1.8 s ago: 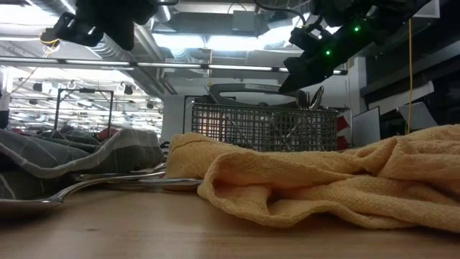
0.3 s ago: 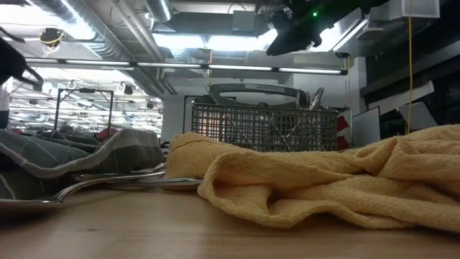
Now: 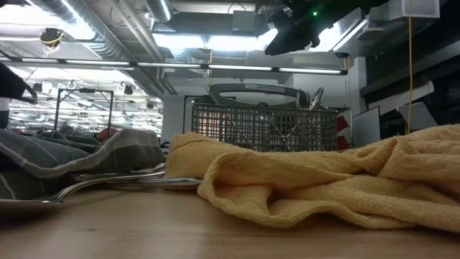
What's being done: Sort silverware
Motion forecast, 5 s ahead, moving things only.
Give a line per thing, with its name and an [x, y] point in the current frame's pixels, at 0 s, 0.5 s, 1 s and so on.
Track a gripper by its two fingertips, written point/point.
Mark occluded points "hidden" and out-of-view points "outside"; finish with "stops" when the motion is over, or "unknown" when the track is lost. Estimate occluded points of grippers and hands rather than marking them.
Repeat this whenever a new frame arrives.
silver fork: hidden hidden hidden hidden hidden [55, 50] [156, 21] [215, 30] [262, 42] [283, 41] [286, 38]
robot's left gripper: outside outside outside outside outside outside [162, 23]/[162, 22] [214, 19]/[214, 18] [260, 35]/[260, 35] [282, 30]/[282, 29] [285, 27]/[285, 26]
robot's right gripper: [266, 54]/[271, 54] [266, 54]/[271, 54] [266, 54]/[271, 54] [266, 54]/[271, 55] [266, 54]/[271, 55] [269, 50]/[273, 50] [280, 29]/[284, 30] [284, 14]/[288, 19] [281, 3]/[283, 10] [279, 7]/[282, 14] [272, 23]/[274, 27]

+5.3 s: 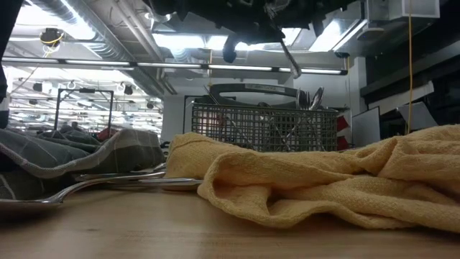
silver fork: [283, 43] [299, 43] [312, 50] [314, 81] [315, 95] [315, 107] [315, 117] stops
robot's left gripper: [284, 37]/[284, 36] [282, 41]/[286, 35] [279, 44]/[288, 34] [281, 43]/[290, 34] [271, 50]/[281, 41] [155, 23]/[166, 5] outside outside outside outside outside
robot's right gripper: [273, 25]/[274, 26] [277, 22]/[277, 22] [306, 28]/[306, 28] [303, 64]/[303, 64] [305, 84]/[306, 84] [308, 89]/[309, 89] [307, 89]/[310, 89] [318, 88]/[321, 89] [308, 59]/[311, 64] [308, 55]/[310, 61] [308, 55]/[310, 61]

